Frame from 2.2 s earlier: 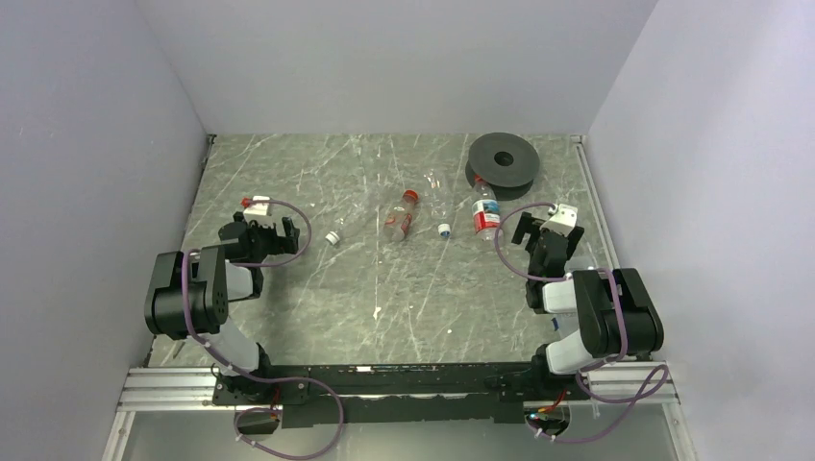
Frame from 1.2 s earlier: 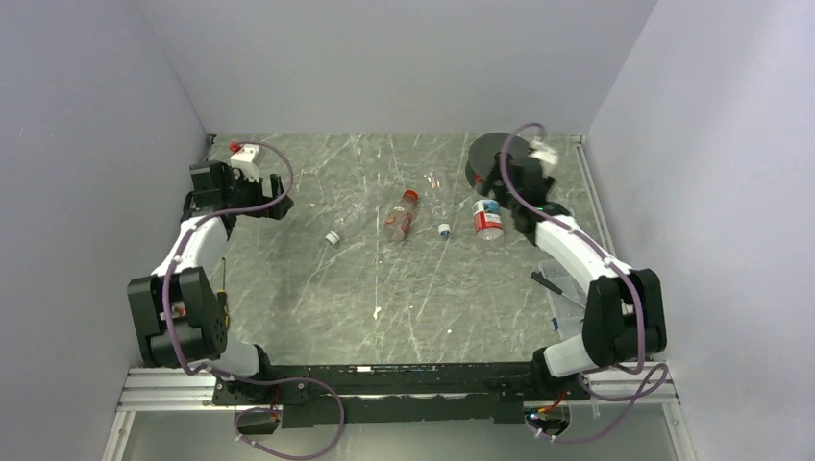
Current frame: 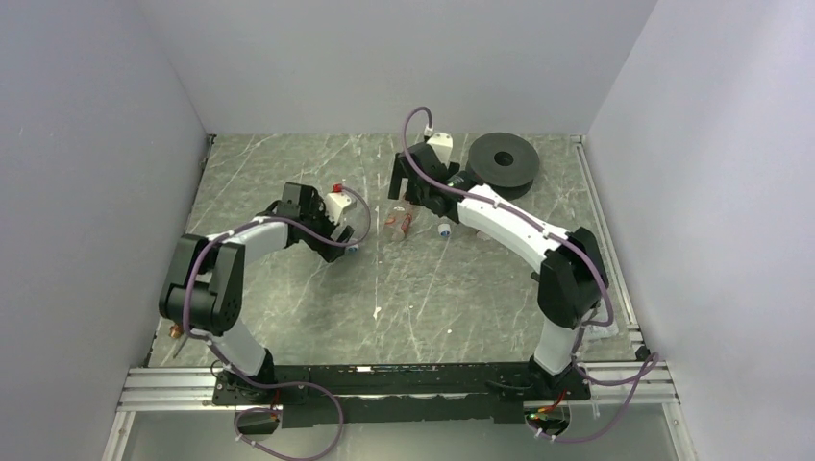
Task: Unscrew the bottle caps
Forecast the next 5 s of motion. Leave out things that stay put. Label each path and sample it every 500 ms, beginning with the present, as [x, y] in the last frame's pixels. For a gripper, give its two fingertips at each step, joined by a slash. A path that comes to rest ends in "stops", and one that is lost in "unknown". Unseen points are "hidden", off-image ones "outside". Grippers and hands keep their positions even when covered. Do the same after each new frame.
clear plastic bottle: [355, 216] [350, 214] [350, 214] [349, 215] [338, 197] [327, 213] [308, 227] [292, 232] [282, 236] [273, 229] [268, 220]
white and blue bottle cap: [353, 247] [359, 243] [359, 243] [360, 246] [360, 237] [360, 254] [350, 269] [335, 271] [321, 272] [308, 243] [296, 193]
robot's left gripper: [323, 231]/[344, 252] [290, 207]/[315, 226] [249, 219]/[277, 224] [259, 226]/[285, 237] [267, 228]/[289, 265] [273, 214]/[286, 255] [287, 213]/[292, 247] [291, 212]/[296, 244] [293, 220]/[295, 241] [290, 221]/[292, 235] [284, 218]/[292, 232]
robot's right gripper: [396, 189]/[432, 195] [353, 195]/[387, 193] [337, 230]/[368, 219] [345, 236]/[358, 230] [341, 227]/[357, 220] [333, 247]/[346, 239] [321, 264]/[332, 257] [301, 268]/[313, 262] [293, 271]/[309, 262] [303, 223]/[330, 211] [311, 193]/[345, 176]

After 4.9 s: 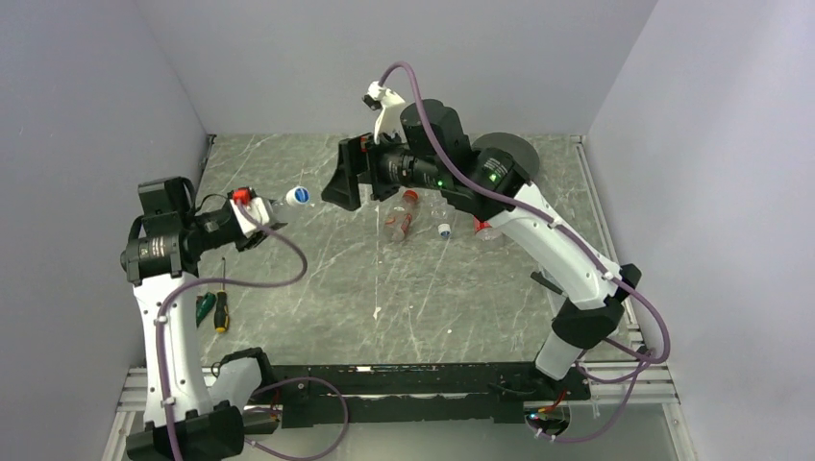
clear plastic bottle: [265, 218] [276, 227] [283, 230] [285, 222] [293, 226] [300, 233] [300, 236] [298, 238] [298, 238] [302, 248] [303, 255]
white and blue bottle cap: [298, 196] [291, 185] [293, 181] [293, 166] [300, 171] [305, 179] [304, 183] [303, 183] [303, 183] [310, 194] [322, 201]
robot's left gripper: [280, 206]/[287, 222] [296, 232]/[303, 242] [304, 234]/[311, 244] [303, 220]/[313, 230] [304, 213]/[314, 224] [312, 221]/[316, 227] [311, 225]/[314, 232] [310, 226]/[313, 232] [310, 226]/[313, 232] [316, 241]/[318, 247] [315, 242]/[315, 249]
robot's right gripper: [323, 193]/[356, 177] [289, 195]/[322, 180] [284, 182]/[296, 177] [285, 177]/[296, 173] [298, 187]/[309, 183] [291, 189]/[315, 180] [283, 174]/[308, 167] [289, 173]/[312, 167] [293, 176]/[306, 174] [301, 198]/[310, 191] [293, 215]/[321, 187]

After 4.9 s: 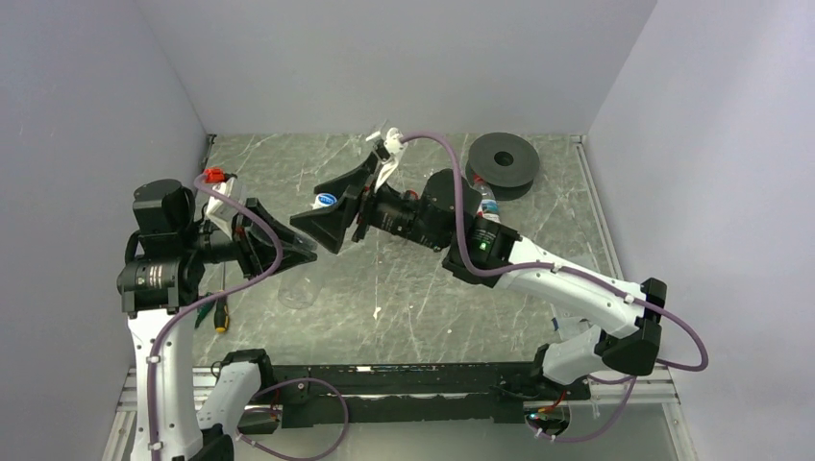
clear plastic bottle: [307, 257] [285, 243] [284, 236] [285, 235] [292, 236] [297, 251] [290, 247] [281, 236] [281, 236] [292, 247] [303, 260]
white and blue bottle cap: [325, 201] [310, 199] [304, 190] [304, 188] [308, 188] [315, 203] [311, 199] [304, 186] [304, 187] [312, 198] [321, 210]
robot's left gripper: [315, 245]/[315, 252] [303, 234]/[307, 241] [300, 221]/[304, 228] [300, 222]/[304, 228] [305, 225]/[308, 231] [311, 251]/[311, 260] [306, 239]/[309, 246] [296, 225]/[301, 231] [297, 226]/[302, 233] [306, 233]/[309, 241] [314, 253]/[314, 262]
robot's right gripper: [292, 217]/[314, 189] [299, 190]/[335, 179] [296, 187]/[323, 180] [292, 179]/[310, 175] [294, 179]/[305, 175] [300, 214]/[302, 201] [300, 194]/[333, 172] [289, 196]/[314, 186] [295, 190]/[307, 186] [298, 200]/[308, 191] [305, 231]/[313, 204]

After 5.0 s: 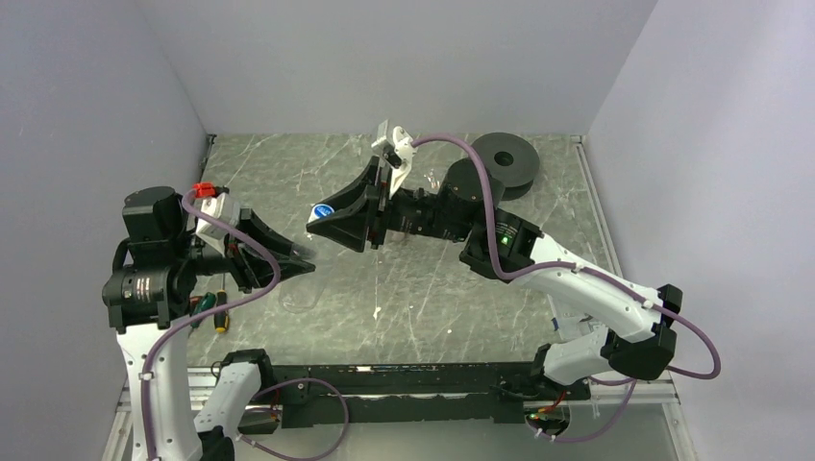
clear plastic bottle: [304, 262] [291, 241] [285, 237] [294, 248] [302, 259] [293, 251] [285, 243] [287, 244] [301, 253] [294, 249] [277, 236]
white and blue bottle cap: [322, 211] [312, 196] [303, 192] [314, 203] [323, 214] [316, 208] [308, 201] [312, 201] [327, 208] [319, 206] [307, 194]
robot's left gripper: [314, 254]/[314, 262] [305, 235]/[308, 242] [301, 228]/[305, 235] [306, 233]/[309, 240] [313, 256]/[313, 265] [308, 241]/[311, 249] [299, 230]/[303, 237] [302, 233]/[306, 240] [313, 255]/[314, 263] [305, 240]/[309, 248] [295, 222]/[300, 229]
robot's right gripper: [307, 227]/[311, 210] [301, 179]/[336, 161] [287, 188]/[306, 180] [291, 189]/[302, 182] [301, 227]/[302, 213] [299, 190]/[336, 166] [293, 195]/[320, 184] [296, 197]/[308, 191] [312, 227]/[314, 215] [294, 181]/[330, 158] [295, 187]/[324, 176]

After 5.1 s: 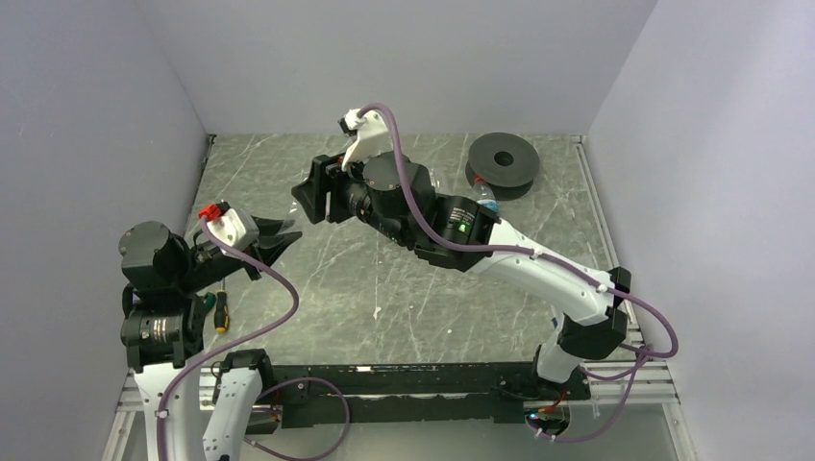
clear plastic bottle: [275, 234] [281, 238] [294, 251] [292, 253] [280, 241] [297, 223] [322, 202] [355, 179] [353, 166] [349, 159] [349, 159]
white and blue bottle cap: [306, 192] [310, 187] [314, 200] [313, 210] [372, 304] [363, 321] [344, 325] stops
robot's left gripper: [295, 222]/[300, 229] [301, 227]/[305, 235] [312, 250]/[313, 258] [311, 250]/[313, 258] [298, 227]/[302, 235] [302, 228]/[306, 235] [298, 222]/[317, 257] [289, 225]/[313, 254] stops
robot's right gripper: [295, 186]/[319, 178] [299, 191]/[310, 185] [298, 217]/[300, 206] [290, 209]/[319, 174] [281, 191]/[325, 169] [296, 199]/[303, 195] [324, 197]/[333, 191] [351, 164]/[360, 160] [347, 166]/[355, 163] [337, 169]/[359, 160] [334, 172]/[363, 160]

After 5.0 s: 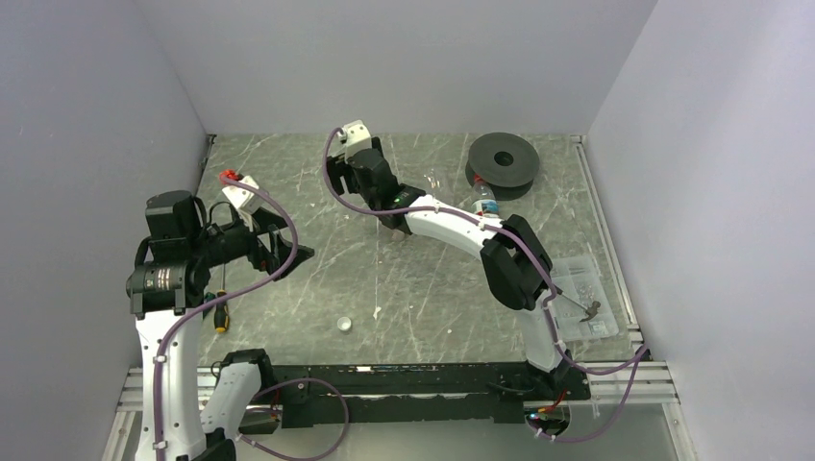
small bottle with wide red cap: [401, 216] [401, 216] [401, 216] [401, 216] [402, 216] [405, 223] [395, 231] [356, 220] [316, 214] [303, 213] [309, 220]
robot's left gripper: [289, 222]/[313, 249] [290, 223]/[314, 251] [290, 223]/[314, 251] [289, 223]/[313, 251] [289, 223]/[313, 253] [292, 227]/[314, 257] [304, 226]/[318, 259] [310, 235]/[320, 266] [310, 233]/[319, 260] [313, 236]/[316, 249] [312, 239]/[317, 256]
robot's right gripper: [334, 172]/[363, 160] [327, 166]/[360, 151] [379, 153]/[417, 154] [390, 196]/[422, 199] [390, 209]/[420, 213] [391, 212]/[411, 215] [378, 221]/[401, 222] [335, 209]/[360, 206] [291, 204]/[318, 198] [280, 213]/[308, 203] [296, 169]/[331, 156]

